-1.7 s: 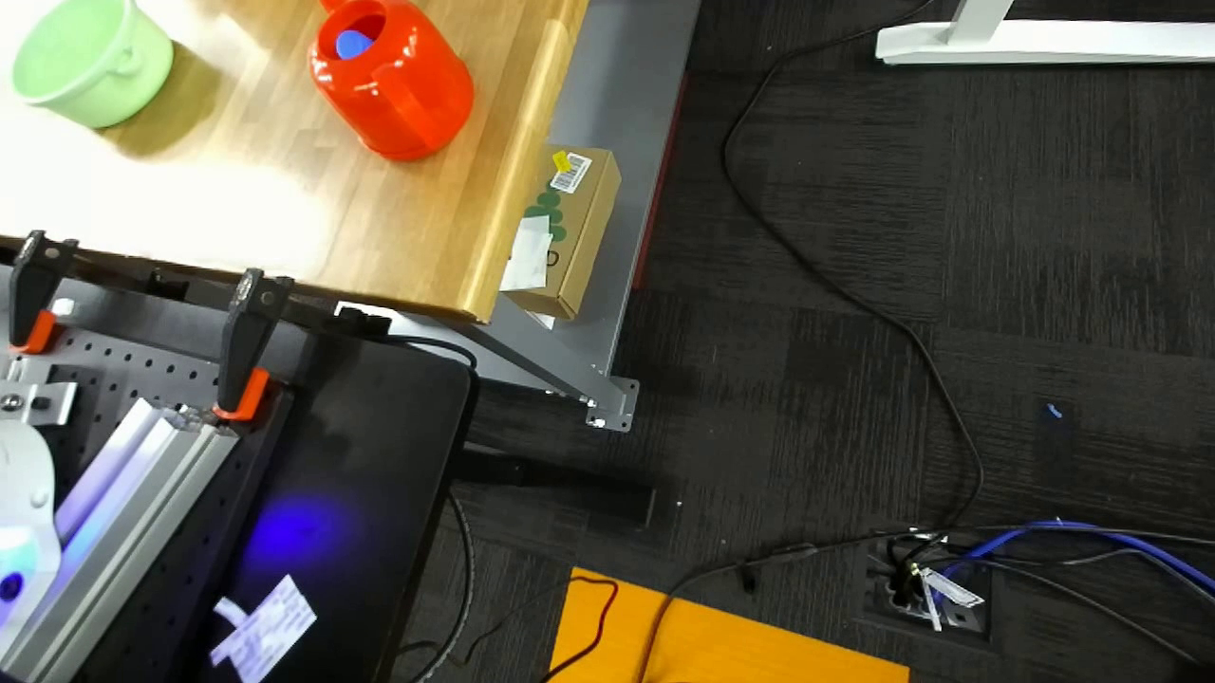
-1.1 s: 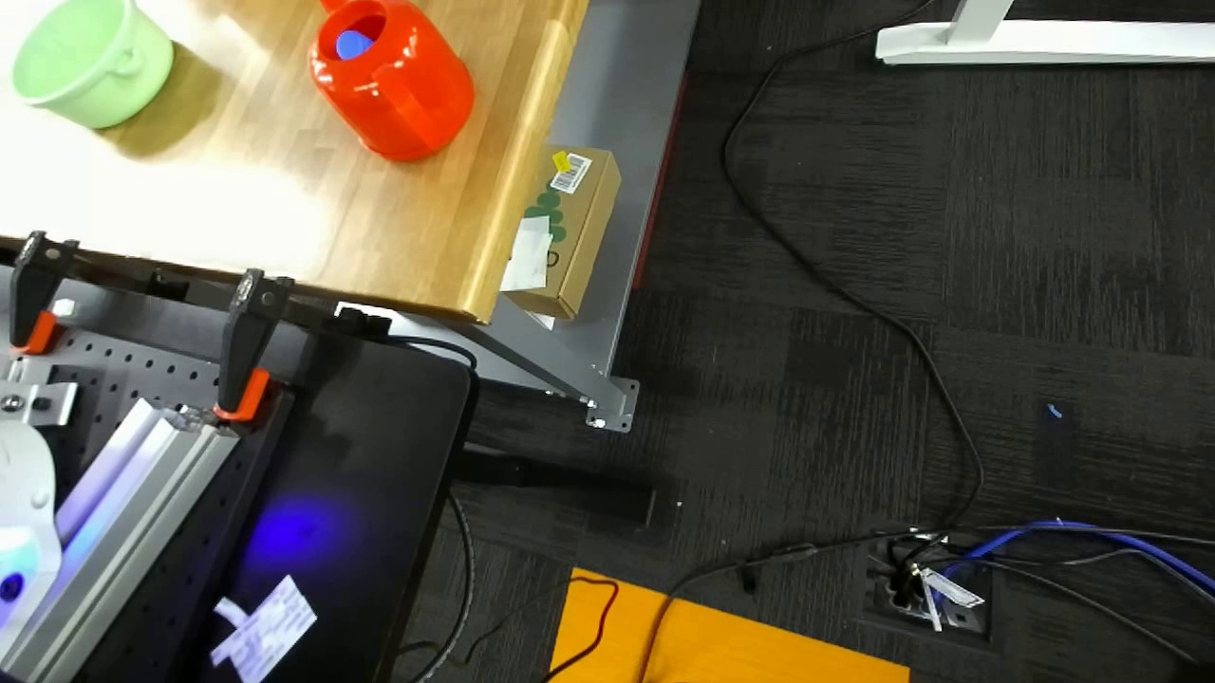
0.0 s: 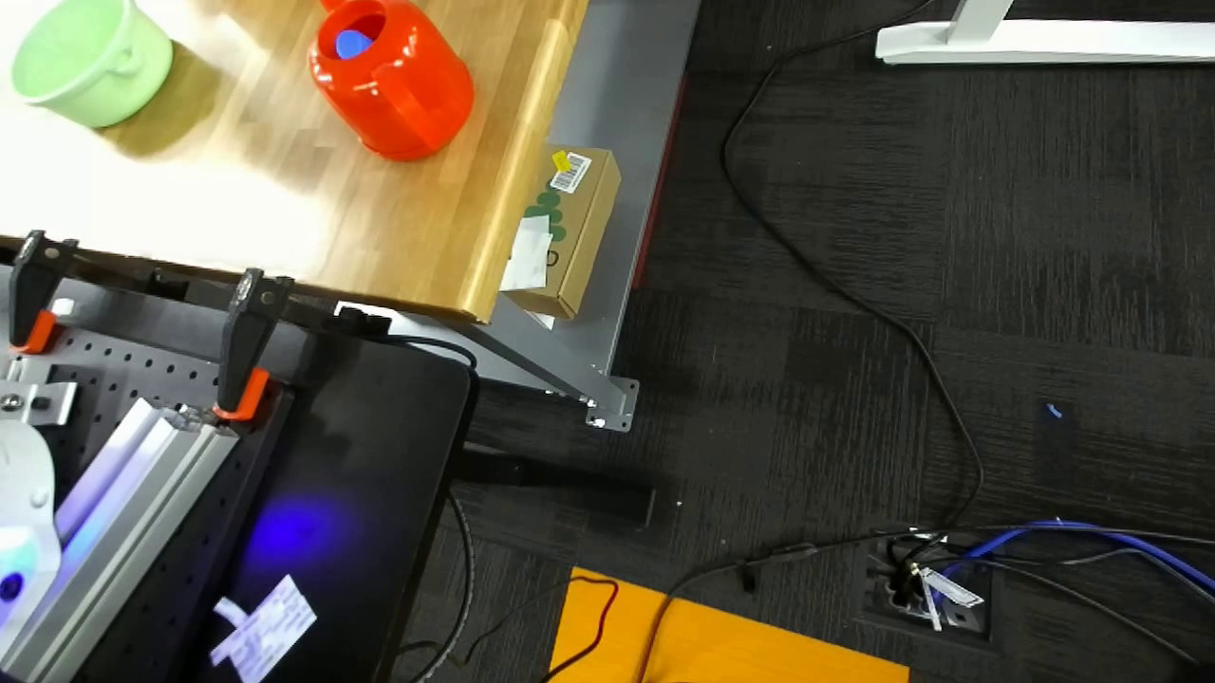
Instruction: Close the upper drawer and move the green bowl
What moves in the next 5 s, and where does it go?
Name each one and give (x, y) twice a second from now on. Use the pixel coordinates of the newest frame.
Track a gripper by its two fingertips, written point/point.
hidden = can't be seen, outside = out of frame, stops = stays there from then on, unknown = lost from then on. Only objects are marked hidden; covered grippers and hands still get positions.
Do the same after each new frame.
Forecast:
black robot gripper: outside outside (63, 17)/(129, 15) (77, 4)/(150, 4) (80, 2)/(158, 4) (73, 4)/(150, 6) (66, 6)/(142, 4) (59, 8)/(133, 3) (57, 13)/(127, 4) (75, 29)/(136, 23) (94, 45)/(146, 42)

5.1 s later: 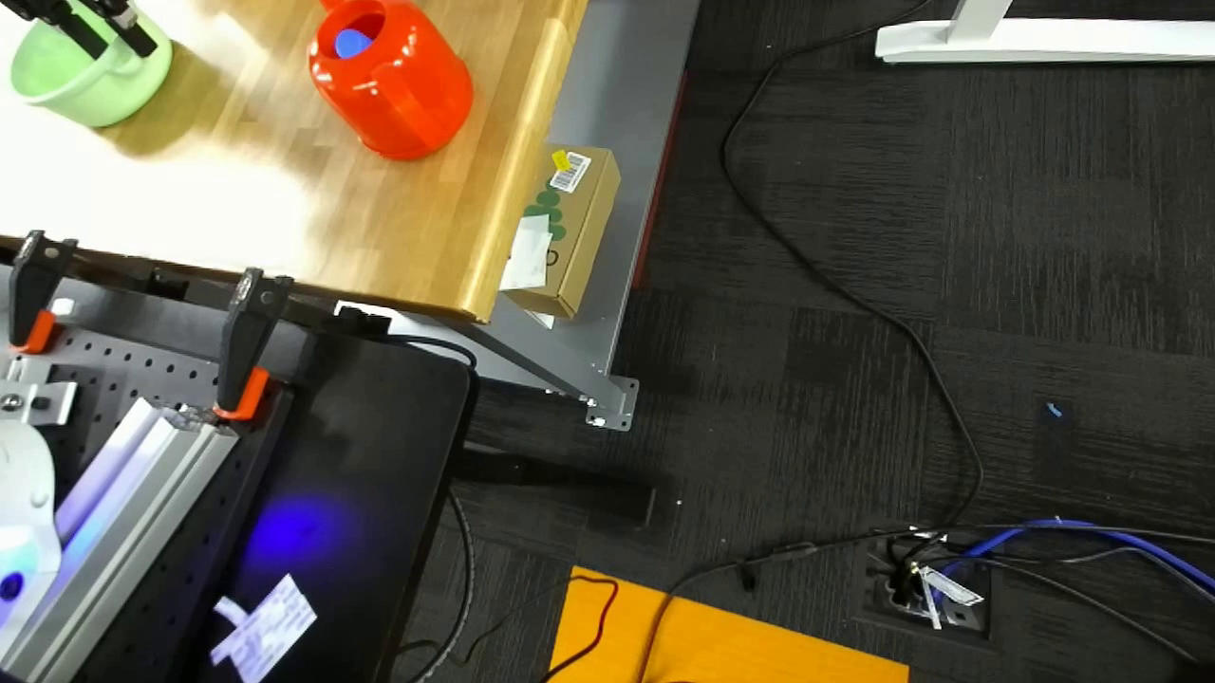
light green bowl: (95, 57) (91, 53) (87, 47) (82, 72) (85, 89) (65, 64) (41, 33) (17, 2) (2, 12) (2, 12) (23, 15)
black robot gripper: (99, 49)/(148, 47) (114, 38)/(150, 47) (112, 34)/(148, 44) (103, 64)/(141, 74) (96, 96)/(134, 109) (70, 81)/(107, 94) (41, 58)/(77, 72) (11, 36)/(48, 49) (1, 51)/(29, 69) (2, 51)/(31, 71) (19, 55)/(49, 81)

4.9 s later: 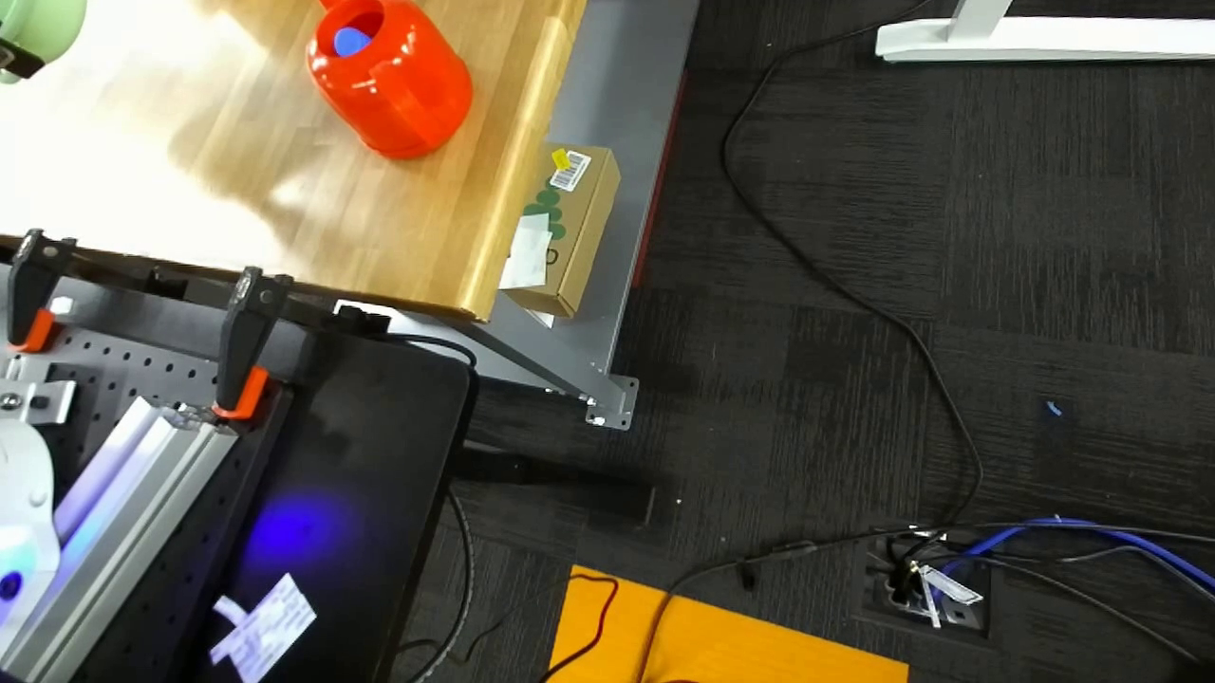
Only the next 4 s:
light green bowl: (6, 9) (70, 35) (115, 93) (137, 123) (140, 115) stops
black robot gripper: (6, 47)/(36, 68) (55, 80)/(82, 120) (87, 157)/(111, 195) (100, 165)/(120, 204) (91, 116)/(124, 193) (72, 85)/(118, 186) (44, 87)/(97, 186) outside outside

